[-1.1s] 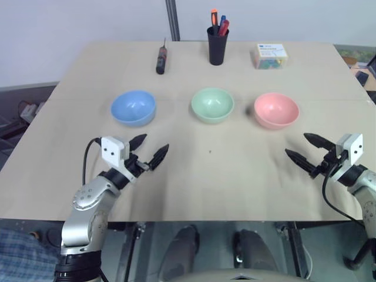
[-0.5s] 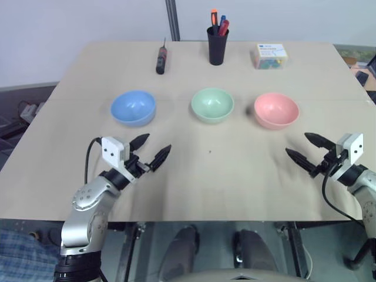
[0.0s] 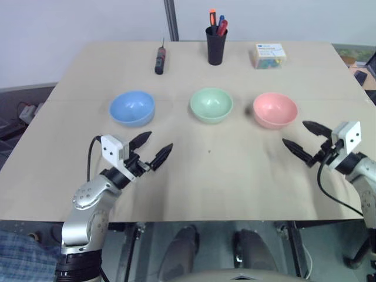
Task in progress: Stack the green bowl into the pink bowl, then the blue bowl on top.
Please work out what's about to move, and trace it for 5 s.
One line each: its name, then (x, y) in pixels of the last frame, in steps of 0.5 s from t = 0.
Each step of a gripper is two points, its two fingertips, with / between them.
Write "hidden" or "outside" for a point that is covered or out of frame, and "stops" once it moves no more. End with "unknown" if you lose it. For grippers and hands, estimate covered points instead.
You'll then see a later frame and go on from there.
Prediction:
pink bowl: (275, 110) (274, 110) (265, 118) (251, 132) (239, 144) (239, 145) (240, 146) stops
green bowl: (211, 105) (210, 105) (209, 105) (209, 105) (209, 105) (208, 105) (206, 105) (205, 105) (204, 105) (204, 102) (219, 119)
blue bowl: (132, 108) (130, 109) (129, 109) (129, 109) (129, 109) (128, 110) (126, 110) (125, 110) stops
left gripper: (152, 132)/(173, 143) (166, 135)/(183, 151) (172, 139)/(188, 158) (172, 142)/(188, 161) (173, 143)/(188, 164) (165, 138)/(181, 156) (156, 133)/(174, 149) (150, 129)/(169, 143) (147, 129)/(167, 142) (147, 129)/(167, 142) (152, 126)/(170, 142)
right gripper: (302, 122)/(282, 139) (278, 113)/(263, 134) (262, 125)/(251, 144) (251, 143)/(243, 156) (241, 158)/(236, 168) (231, 134)/(224, 149) (221, 110)/(211, 130) (211, 100)/(201, 123) (203, 109)/(195, 129) (201, 116)/(197, 123) (212, 126)/(211, 139)

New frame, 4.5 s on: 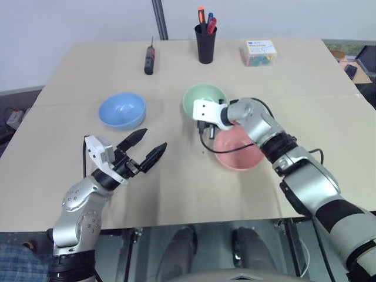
pink bowl: (238, 148) (240, 149) (241, 149) (243, 150) stops
green bowl: (204, 102) (219, 119) (234, 136) (244, 145) stops
blue bowl: (122, 111) (123, 111) (124, 111) (125, 110) (130, 108) (128, 109) (129, 108) (129, 106) (164, 107) (216, 115) (244, 135)
left gripper: (147, 129)/(167, 142) (152, 126)/(170, 142) (156, 124)/(173, 143) (155, 119)/(173, 139) (136, 103)/(159, 118) (121, 95)/(145, 108) (135, 102)/(155, 117) (143, 108)/(154, 115) (173, 118)/(179, 123) (217, 130)/(220, 139) (247, 147)/(242, 159)
right gripper: (201, 116)/(197, 123) (212, 126)/(211, 139) (223, 136)/(225, 155) (240, 127)/(240, 160) (280, 93)/(266, 123) (286, 105)/(275, 139) (288, 102)/(275, 135) (290, 102)/(277, 136) stops

